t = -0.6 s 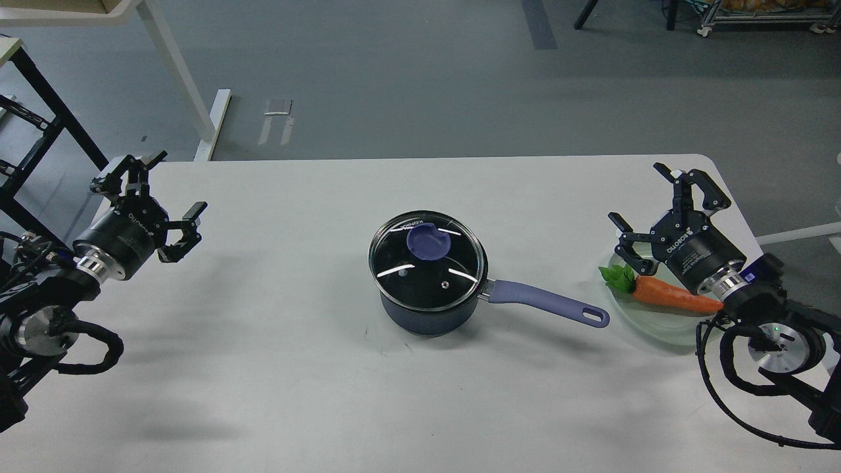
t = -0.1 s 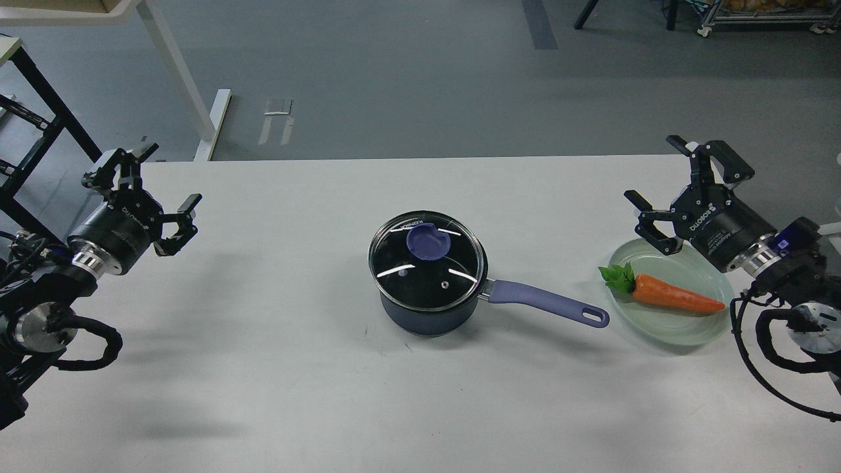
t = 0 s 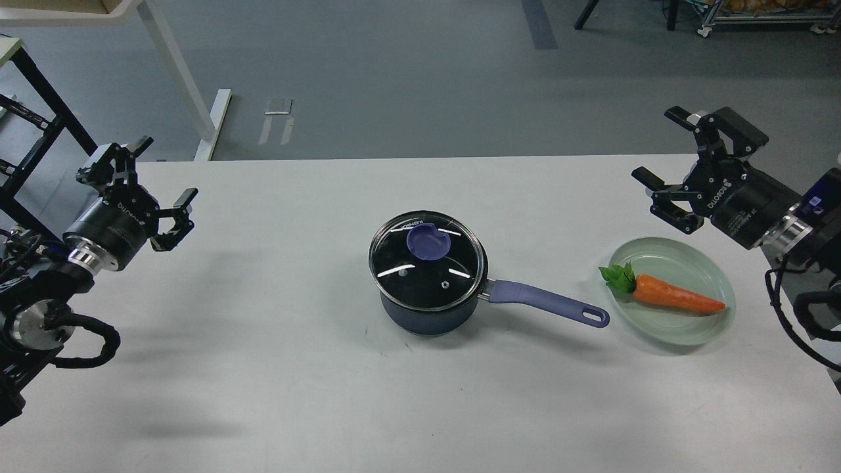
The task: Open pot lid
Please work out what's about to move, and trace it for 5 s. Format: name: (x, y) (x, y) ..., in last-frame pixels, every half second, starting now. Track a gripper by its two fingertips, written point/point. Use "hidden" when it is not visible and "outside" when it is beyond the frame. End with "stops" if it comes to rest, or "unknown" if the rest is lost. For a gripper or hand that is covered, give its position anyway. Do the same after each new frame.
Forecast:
robot's left gripper: (143, 140)/(187, 186) (142, 115)/(186, 162) (145, 107)/(188, 155) (157, 80)/(196, 131) (158, 79)/(196, 130) (207, 77)/(221, 125) (372, 154)/(338, 129) (445, 249)/(424, 196) (440, 254)/(418, 205) (435, 264)/(413, 218) (444, 254)/(431, 226)
robot's right gripper: (666, 110)/(635, 166) (586, 229)/(614, 221) (539, 303)/(561, 260) (544, 326)/(562, 283) (546, 321)/(555, 299) stops

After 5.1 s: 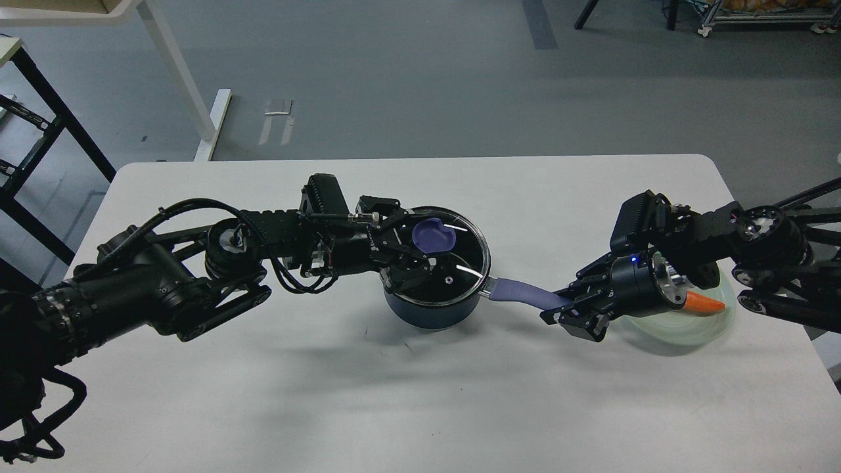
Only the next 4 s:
glass lid with blue knob: (434, 256) (356, 239) (274, 229) (224, 288) (208, 316) stops
robot's left gripper: (445, 250)/(434, 228) (425, 223)/(413, 200) (273, 217)/(256, 198) (213, 300)/(194, 283) (214, 319)/(178, 291) (209, 260)/(169, 241) (124, 92)/(128, 141) (79, 52)/(108, 110) (79, 44)/(122, 102)
robot's right gripper: (546, 320)/(553, 303) (547, 319)/(554, 303) (548, 321)/(555, 304) (551, 319)/(558, 303) (552, 318)/(559, 301) (552, 319)/(560, 301) (555, 318)/(575, 278) (563, 214)/(595, 191) outside/(661, 44)

